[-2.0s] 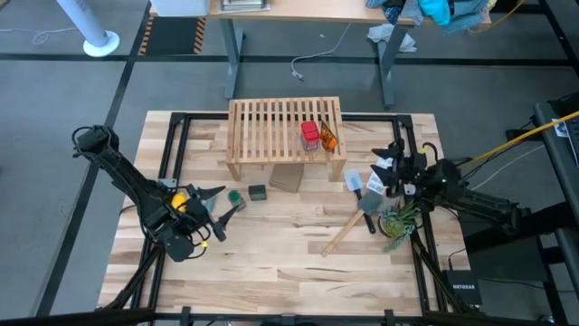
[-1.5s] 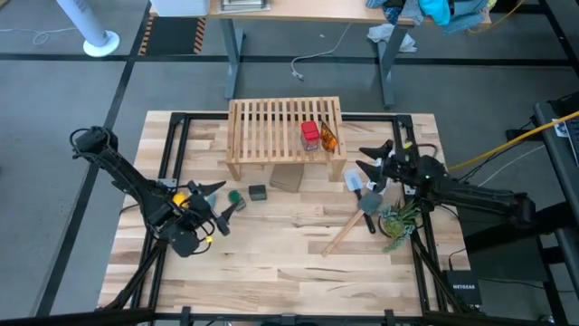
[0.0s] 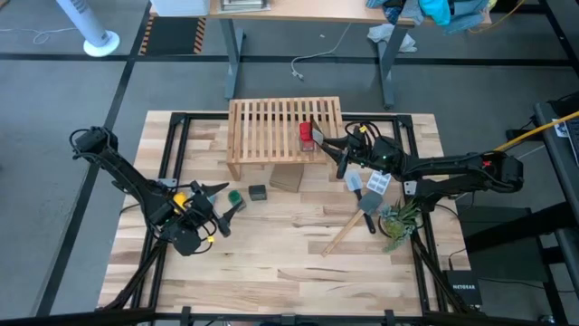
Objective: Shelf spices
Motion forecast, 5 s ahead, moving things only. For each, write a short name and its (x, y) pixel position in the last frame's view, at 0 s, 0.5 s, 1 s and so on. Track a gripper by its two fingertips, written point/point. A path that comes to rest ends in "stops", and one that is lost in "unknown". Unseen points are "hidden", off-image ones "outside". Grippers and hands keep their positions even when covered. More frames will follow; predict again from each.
orange spice packet: (318, 134) (318, 134) (318, 134) (318, 135) (318, 135) (318, 135) (319, 134) (320, 134) (321, 133) (323, 132) (330, 143)
robot's right gripper: (321, 145)/(324, 140) (322, 143)/(325, 137) (325, 150)/(328, 144) (325, 162)/(328, 154) (316, 165)/(322, 151) (305, 153)/(315, 138) (308, 141)/(320, 127) (306, 133)/(319, 120) (313, 127)/(320, 121) (320, 122)/(320, 121) (334, 118)/(334, 118)

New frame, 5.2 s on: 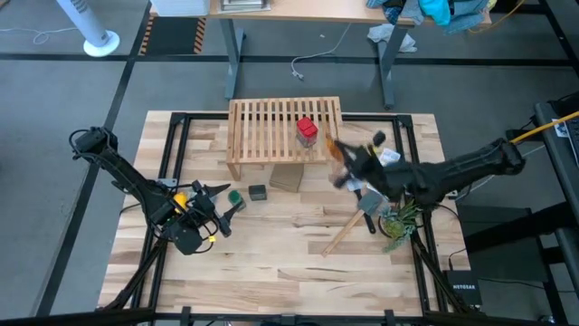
orange spice packet: (334, 149) (333, 217) (320, 221) (305, 208) (300, 202) stops
robot's left gripper: (231, 185)/(242, 201) (231, 185)/(242, 201) (231, 185)/(242, 201) (232, 186)/(243, 202) (232, 186)/(243, 202) (232, 186)/(243, 202) (232, 186)/(243, 202) (234, 190)/(244, 207) (235, 187)/(245, 204) (237, 173)/(249, 188) (265, 165)/(271, 184)
robot's right gripper: (335, 143)/(335, 143) (331, 215)/(331, 215) (318, 214)/(318, 214) (304, 203)/(304, 203) (298, 193)/(298, 193) (294, 195)/(294, 192) (288, 194)/(289, 189) (287, 186)/(288, 181) (285, 179)/(286, 173) (281, 173)/(282, 167) (284, 164)/(286, 158)

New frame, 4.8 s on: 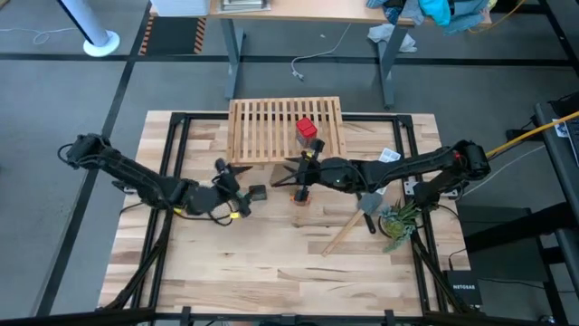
robot's left gripper: (252, 167)/(262, 184) (266, 161)/(272, 181) (266, 165)/(271, 184) (263, 170)/(266, 189) (267, 164)/(260, 182) (238, 177)/(229, 195) (236, 169)/(233, 187) (236, 174)/(233, 185) stops
robot's right gripper: (284, 164)/(286, 159) (283, 166)/(285, 160) (283, 168)/(284, 161) (283, 165)/(285, 159) (286, 165)/(288, 159) (288, 162)/(291, 156) (286, 159)/(289, 153) (286, 159)/(289, 153) (286, 159)/(289, 153) (297, 145)/(300, 140) (306, 143)/(313, 135)

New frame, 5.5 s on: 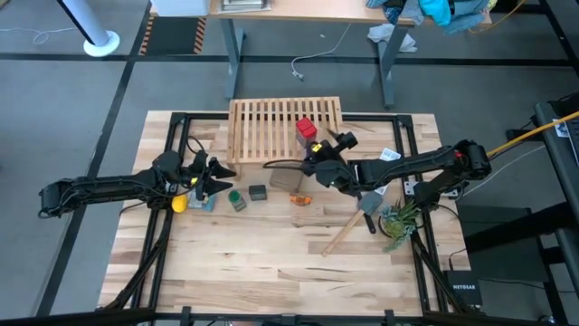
red-lidded spice jar: (307, 132) (307, 132) (307, 132) (307, 132) (307, 132) (305, 133) (319, 160) (335, 189) (346, 211) (345, 206) (337, 205)
robot's right gripper: (307, 142)/(327, 129) (303, 137)/(322, 126) (298, 138)/(316, 126) (298, 139)/(315, 125) (300, 136)/(312, 126) (301, 137)/(308, 130) (311, 150)/(317, 142) (332, 197)/(337, 187) (342, 215)/(347, 206) (339, 210)/(344, 202) (332, 207)/(337, 199)

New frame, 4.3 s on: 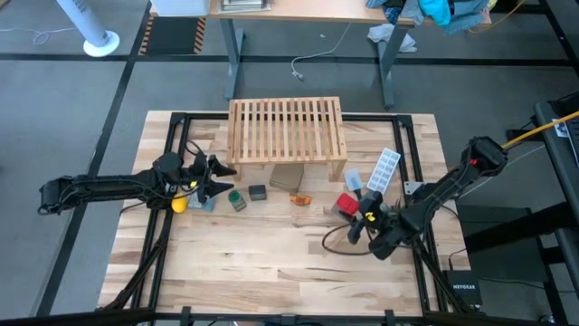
red-lidded spice jar: (346, 207) (342, 205) (331, 205) (329, 206) (326, 210) (325, 212) (325, 212) (325, 212) (325, 210) (322, 217) (321, 218)
robot's left gripper: (237, 173)/(234, 186) (236, 168)/(235, 182) (236, 166)/(234, 180) (233, 161)/(231, 177) (232, 160)/(230, 176) (232, 160)/(230, 176) (232, 160)/(230, 176) (233, 161)/(231, 177) (234, 161)/(232, 177) (226, 161)/(223, 178) (230, 164)/(230, 173)
robot's right gripper: (340, 210)/(345, 203) (337, 206)/(343, 198) (326, 206)/(332, 198) (323, 211)/(330, 202) (320, 218)/(325, 207) (319, 219)/(325, 208) (319, 222)/(324, 211) (320, 215)/(325, 204) (318, 217)/(327, 202) (319, 230)/(325, 213) (319, 233)/(325, 215)

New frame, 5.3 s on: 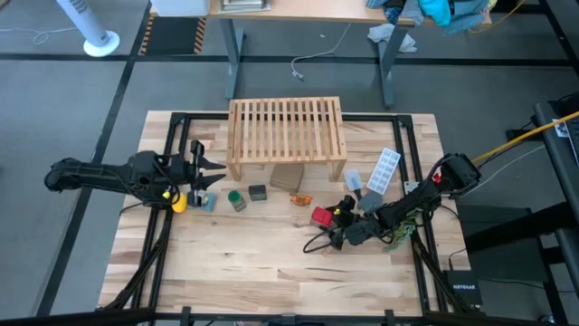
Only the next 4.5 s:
robot's left gripper: (227, 168)/(227, 175) (227, 174)/(227, 175) (234, 199)/(234, 199) (249, 215)/(249, 217) (265, 201)/(266, 213) (280, 187)/(282, 199) (282, 185)/(284, 196) (293, 187)/(295, 198) (299, 193)/(299, 200) (299, 196)/(299, 196)

